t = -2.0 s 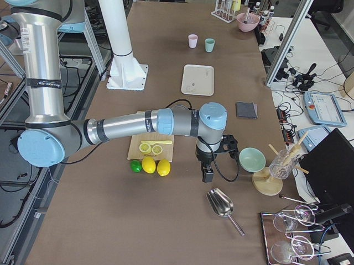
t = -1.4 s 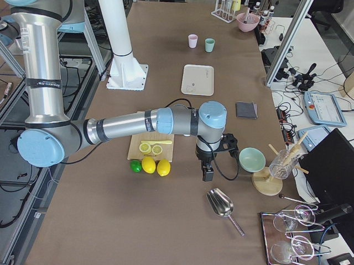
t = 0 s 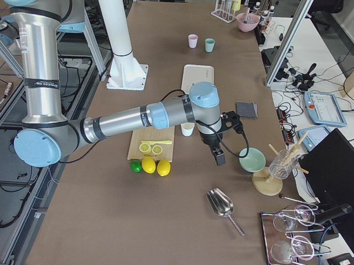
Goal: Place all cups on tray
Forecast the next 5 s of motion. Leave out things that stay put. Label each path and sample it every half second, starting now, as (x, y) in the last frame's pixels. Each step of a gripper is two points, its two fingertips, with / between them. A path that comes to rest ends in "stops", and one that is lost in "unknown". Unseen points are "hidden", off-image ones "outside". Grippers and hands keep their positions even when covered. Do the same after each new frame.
pink cup: (192, 41) (192, 41) (192, 41) (192, 41) (192, 41) (194, 41) (195, 42) (194, 48) (193, 56) (191, 63) (191, 64)
robot's left gripper: outside outside (208, 14)/(206, 18) (200, 29)/(199, 33) (196, 34)/(194, 38) (194, 39)/(193, 40) (195, 40)/(195, 40) (196, 48)/(196, 48) (191, 58)/(191, 58) (191, 59)/(191, 60) (193, 53)/(192, 58)
robot's right gripper: (212, 146)/(220, 164) (213, 143)/(219, 160) (215, 125)/(218, 139) (215, 121)/(217, 135) stops

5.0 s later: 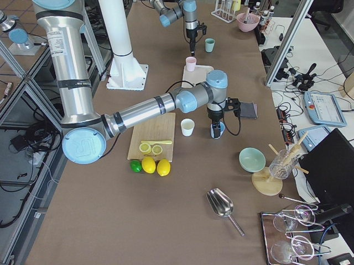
blue cup: (217, 130) (217, 130) (217, 130) (218, 126) (218, 117) (219, 108) (210, 88) (207, 86) (206, 86) (205, 86) hidden
robot's left gripper: (193, 52)/(192, 57) (203, 30)/(202, 34) (205, 23)/(203, 28) (205, 23)/(203, 28) (205, 23)/(204, 28) (209, 17)/(207, 22) (213, 14)/(210, 20) (213, 14)/(210, 20) (213, 16)/(211, 22) (211, 25)/(209, 30) (210, 33)/(209, 38)
robot's right gripper: (214, 123)/(216, 137) (216, 125)/(218, 138) (214, 129)/(216, 140) (214, 134)/(214, 135) (218, 123)/(219, 123) (217, 102)/(217, 103) (208, 87)/(208, 87) (204, 83)/(203, 85) (211, 76)/(209, 86) (213, 77)/(212, 89) (212, 92)/(212, 106)

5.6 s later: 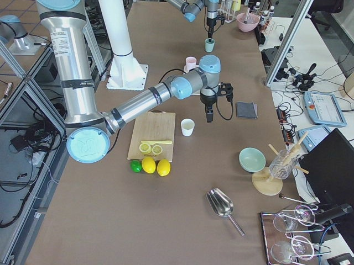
green cup: (210, 45) (212, 46) (210, 53) (207, 60) (206, 65) stops
white cup: (188, 128) (188, 128) (188, 128) (188, 128) (188, 128) (188, 128) (188, 128) (188, 128) (191, 119) (193, 103) (193, 87)
robot's left gripper: (210, 40)/(209, 42) (211, 42)/(211, 42) (211, 48)/(211, 48) (206, 58)/(206, 59) (206, 60)/(205, 61) (214, 44)/(213, 49) (221, 29)/(219, 34) (222, 28)/(220, 33) (222, 27)/(220, 33) (226, 19)/(223, 24) (229, 11)/(225, 17)
robot's right gripper: (207, 107)/(209, 121) (202, 120)/(205, 135) (194, 133)/(196, 150) (191, 138)/(191, 155) (193, 137)/(193, 152) (191, 132)/(191, 147) (189, 125)/(188, 138) (187, 128)/(186, 135) (189, 125)/(189, 125) (195, 101)/(195, 101) (187, 84)/(187, 84)

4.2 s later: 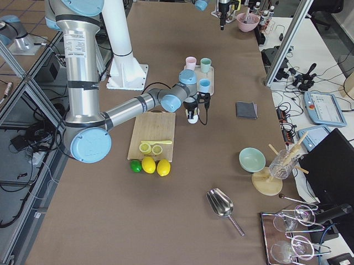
white cup: (192, 115) (193, 95) (192, 85) (189, 82) (189, 82) (189, 82) hidden hidden (189, 82) stops
robot's left gripper: (223, 25)/(221, 31) (227, 14)/(224, 20) (229, 11)/(225, 16) (228, 11)/(225, 16) (227, 10)/(224, 15) outside/(220, 5) outside outside outside stops
robot's right gripper: (192, 117)/(192, 118) (194, 93)/(194, 93) (185, 81)/(185, 82) (187, 82)/(187, 82) (194, 78)/(192, 84) (213, 88)/(213, 99) (224, 111)/(228, 125) (215, 134)/(219, 151) (198, 163)/(201, 181) (194, 179)/(196, 198) (195, 180)/(197, 200)

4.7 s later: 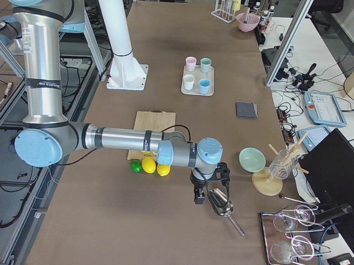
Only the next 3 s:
robot's right gripper: (194, 180)/(196, 200) (196, 178)/(198, 198) (196, 171)/(197, 191) stops

